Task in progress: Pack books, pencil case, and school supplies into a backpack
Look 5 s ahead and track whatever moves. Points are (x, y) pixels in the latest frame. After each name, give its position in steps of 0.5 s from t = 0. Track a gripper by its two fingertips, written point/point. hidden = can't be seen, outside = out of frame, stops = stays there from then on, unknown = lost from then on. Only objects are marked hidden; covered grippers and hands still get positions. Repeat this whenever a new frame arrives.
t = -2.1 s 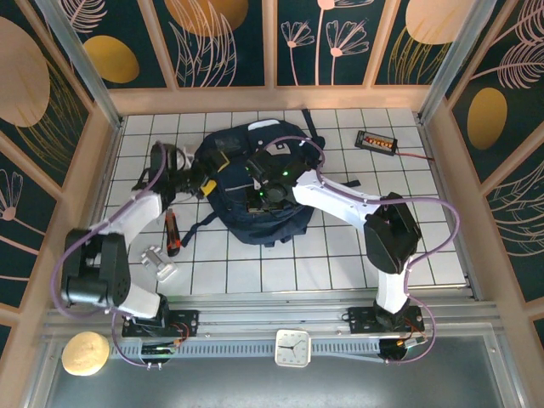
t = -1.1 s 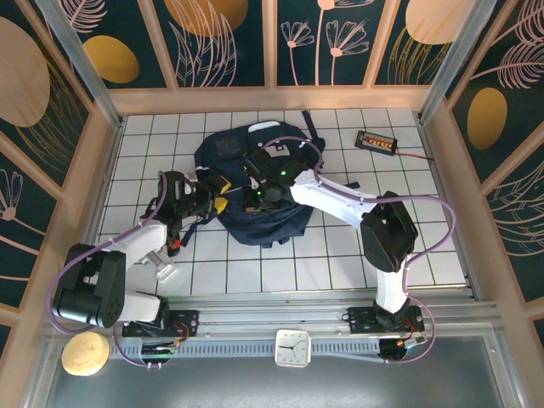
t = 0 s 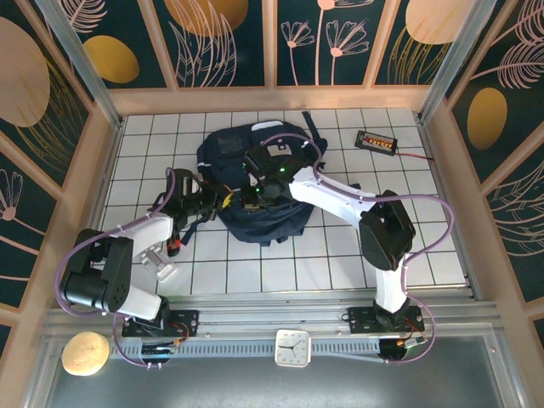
navy blue backpack: (260, 179) (256, 183) (254, 184) (252, 183) (249, 182) (246, 186) (244, 189) (243, 189) stops
left gripper: (231, 193)/(230, 201) (225, 194)/(222, 201) (221, 191)/(219, 197) (219, 187)/(217, 192) (219, 185)/(211, 196) (222, 185)/(206, 207) (222, 188)/(213, 214) (220, 191)/(217, 220) (221, 196)/(221, 221) (223, 201)/(223, 218) (220, 213)/(218, 221)
right gripper: (246, 206)/(251, 207) (271, 204)/(276, 206) (290, 199)/(295, 202) (298, 194)/(303, 199) (295, 194)/(301, 198) (285, 203)/(291, 208) (276, 208)/(282, 213) (269, 206)/(275, 211) (263, 206)/(269, 211) (258, 207)/(264, 212) (267, 207)/(275, 212)

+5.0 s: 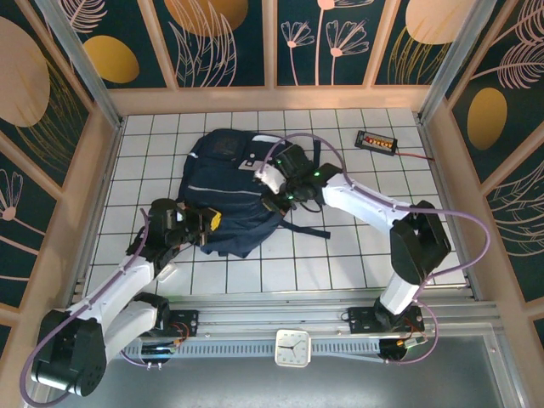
navy blue backpack: (239, 190) (240, 189) (241, 188) (245, 184) (254, 177) (269, 170) stops
left gripper: (220, 213)/(218, 221) (222, 212)/(220, 219) (224, 211)/(222, 217) (228, 205)/(226, 212) (245, 196)/(243, 203) (277, 188)/(275, 195) (265, 158)/(258, 158) (248, 137)/(231, 133) (210, 157)/(166, 159) (192, 172)/(144, 192) (174, 166)/(127, 184)
right gripper: (267, 207)/(275, 212) (278, 178)/(295, 174) (290, 149)/(315, 135) (317, 147)/(342, 149) (342, 153)/(363, 179) (342, 146)/(360, 173) (346, 135)/(374, 149) (350, 127)/(384, 130) (355, 134)/(389, 129) (382, 155)/(420, 151) (366, 173)/(400, 165)

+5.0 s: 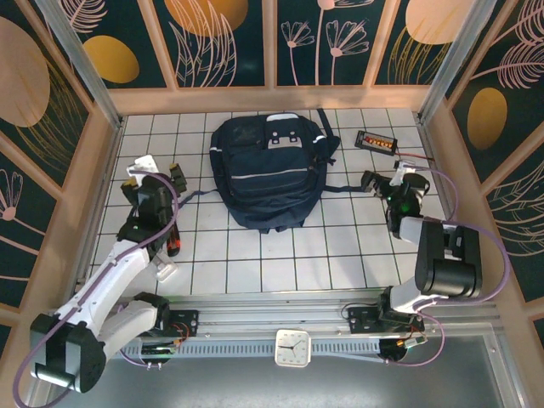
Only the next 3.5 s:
left gripper: (174, 166)/(127, 184) (184, 181)/(140, 190) (189, 181)/(144, 184) (180, 184)/(136, 195) stops
right gripper: (366, 173)/(400, 165) (361, 176)/(392, 168) (361, 176)/(392, 168) (360, 177)/(390, 167) (360, 199)/(390, 197) (362, 181)/(391, 182) stops

